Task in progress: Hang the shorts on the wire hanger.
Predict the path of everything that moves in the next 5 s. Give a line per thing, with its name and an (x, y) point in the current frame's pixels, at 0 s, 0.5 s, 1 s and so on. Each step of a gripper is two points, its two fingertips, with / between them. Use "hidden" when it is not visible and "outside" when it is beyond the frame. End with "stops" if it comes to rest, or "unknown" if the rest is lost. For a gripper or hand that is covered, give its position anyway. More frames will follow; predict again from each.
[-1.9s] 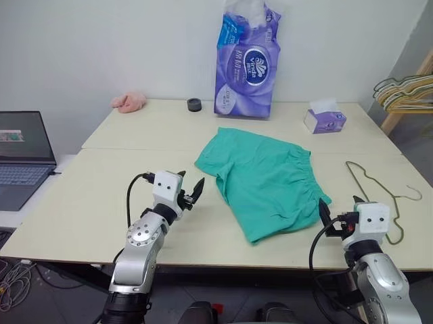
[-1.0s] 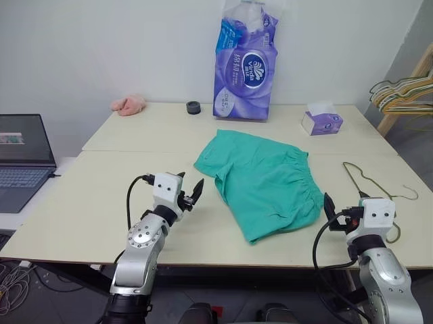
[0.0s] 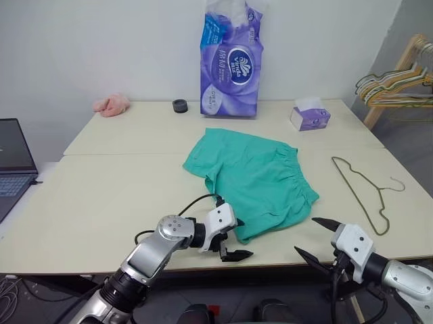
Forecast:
green shorts: (252, 181) (250, 180) (249, 177) (245, 182) (241, 201) (241, 216) (245, 219) (249, 221) (243, 222) (238, 222) (235, 223)
olive green wire hanger: (367, 190) (365, 189) (364, 188) (364, 188) (364, 188) (365, 188) (368, 189) (371, 190) (357, 187) (342, 186) (329, 182)
left gripper: (245, 223)/(254, 253) (242, 224)/(243, 234) (232, 216)/(234, 221) (217, 226)/(219, 231) (207, 257)/(209, 262) (209, 272)/(213, 279) (229, 226)/(237, 245) (248, 181)/(262, 211) (261, 187)/(273, 219) (266, 191)/(276, 224) (259, 184)/(270, 214)
right gripper: (294, 246)/(311, 219) (312, 232)/(322, 202) (300, 199)/(305, 189) (291, 200)/(293, 199) (292, 228)/(294, 226) (300, 243)/(305, 240) (320, 215)/(338, 208) (341, 187)/(371, 176) (357, 201)/(376, 193) (361, 211)/(369, 206) (361, 210)/(363, 207)

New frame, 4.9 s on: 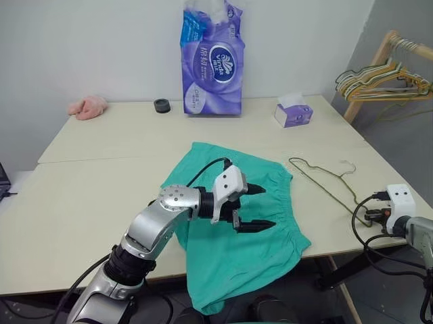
olive green wire hanger: (334, 186) (310, 167) (281, 163) (254, 167) (250, 166) (251, 166) (255, 170) (264, 183) (268, 196) (267, 195) (287, 189)
left gripper: (267, 191)/(277, 223) (227, 154)/(241, 175) (211, 154)/(223, 171) (211, 180)/(216, 200) (215, 196)/(218, 208) (218, 202)/(220, 208) (219, 199)/(221, 204) (222, 197)/(224, 201) (224, 199)/(226, 203) (228, 197)/(229, 205) (223, 169)/(228, 183)
right gripper: (364, 216)/(366, 213) (349, 187)/(352, 183) (327, 170)/(330, 167) (306, 163)/(308, 159) (302, 159)/(304, 156) (299, 160)/(302, 154) (300, 184)/(314, 163) (299, 211)/(313, 181) (295, 217)/(299, 200) (293, 218)/(294, 213) (307, 225)/(309, 221)

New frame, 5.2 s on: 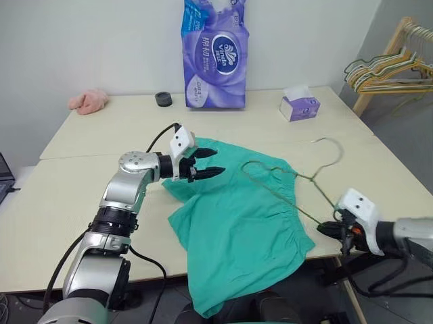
green shorts: (237, 221) (236, 222) (235, 222) (232, 222) (227, 223) (221, 224) (224, 223) (229, 222) (230, 220) (229, 216) (226, 220)
olive green wire hanger: (301, 186) (321, 199) (325, 211) (317, 216) (311, 209) (307, 201) (307, 186) (303, 195) (296, 181) (289, 163) (269, 175)
left gripper: (218, 152)/(226, 169) (214, 168)/(220, 184) (218, 178)/(221, 195) (220, 181)/(223, 199) (222, 173)/(227, 191) (219, 165)/(225, 182) (219, 160)/(226, 177) (221, 157)/(227, 175) (219, 153)/(227, 170) (215, 136)/(226, 159) (227, 146)/(226, 177)
right gripper: (317, 229)/(319, 225) (325, 251)/(327, 247) (320, 271)/(322, 267) (315, 275)/(317, 271) (314, 258)/(316, 254) (310, 247)/(312, 244) (316, 229)/(318, 226) (321, 237)/(323, 234) (311, 217)/(313, 214) (303, 198)/(305, 195) (292, 201)/(294, 197)

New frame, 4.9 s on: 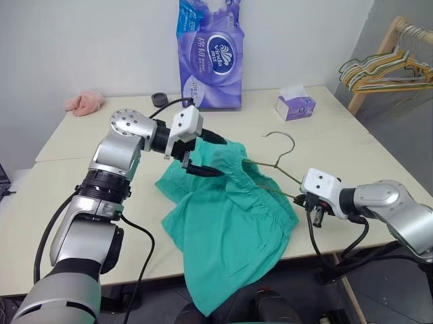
green shorts: (227, 219) (226, 221) (224, 222) (225, 223) (224, 222) (223, 221) (223, 221) (223, 221) (226, 220) (243, 220) (253, 222)
olive green wire hanger: (271, 175) (264, 177) (260, 182) (262, 188) (262, 178) (263, 167) (263, 160) (263, 160) (263, 159) (265, 161) (261, 181)
left gripper: (227, 143)/(225, 174) (224, 160)/(227, 188) (225, 186)/(227, 190) (226, 187)/(228, 191) (227, 182)/(229, 186) (228, 177)/(230, 181) (227, 173)/(229, 177) (228, 172)/(230, 176) (227, 172)/(229, 176) (227, 175)/(229, 179) (221, 187)/(223, 191)
right gripper: (293, 201)/(295, 198) (289, 199)/(291, 195) (288, 198)/(290, 193) (289, 202)/(291, 187) (287, 211)/(296, 198) (286, 220)/(301, 208) (280, 227)/(298, 218) (277, 232)/(295, 225) (283, 224)/(288, 221) (306, 210)/(309, 208) (319, 205)/(322, 203)

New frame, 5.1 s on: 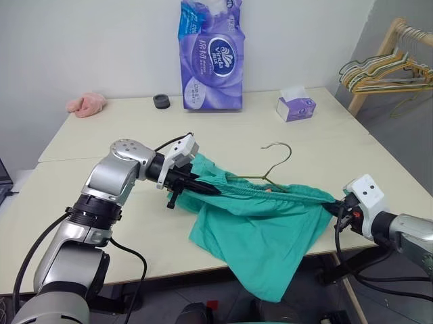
green shorts: (255, 222) (253, 222) (252, 222) (251, 222) (249, 223) (251, 223) (266, 224) (292, 221) (338, 202) (398, 175) (422, 172)
olive green wire hanger: (260, 186) (259, 186) (259, 187) (258, 188) (257, 189) (258, 186) (280, 185) (323, 179) (381, 171) hidden hidden
left gripper: (219, 190)/(221, 194) (220, 190)/(222, 194) (221, 190)/(223, 194) (221, 190)/(223, 194) (219, 191)/(221, 195) (206, 172)/(217, 190) (213, 161)/(215, 176) (240, 145)/(247, 160) (280, 139)/(288, 158) (347, 129)/(356, 154) (392, 113)/(403, 141)
right gripper: (321, 205)/(323, 202) (308, 207)/(313, 194) (305, 213)/(310, 194) (292, 207)/(300, 189) (277, 207)/(285, 196) (282, 209)/(287, 203) (303, 214)/(307, 211) (335, 222)/(339, 219) (381, 217)/(385, 214) outside outside

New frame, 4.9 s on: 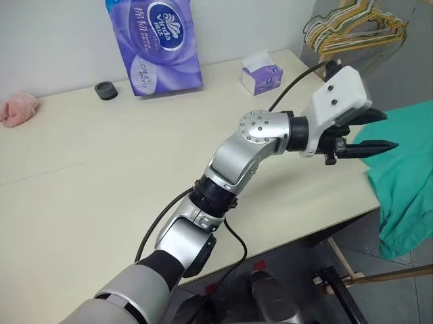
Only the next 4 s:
green shorts: (421, 172) (426, 171) (428, 176) (428, 176) (428, 176) (428, 179) (429, 214) (430, 263) (428, 289)
left gripper: (388, 117)/(398, 144) (410, 97)/(422, 126) (423, 73)/(432, 104) (430, 72)/(432, 104) (432, 72)/(432, 105) (409, 80)/(415, 112) (295, 112)/(306, 128) (184, 150)/(198, 151) (166, 165)/(181, 166)
right gripper: outside outside outside outside outside (371, 113)/(399, 105) (323, 134)/(350, 122) (271, 160)/(297, 147) (267, 169)/(291, 159)

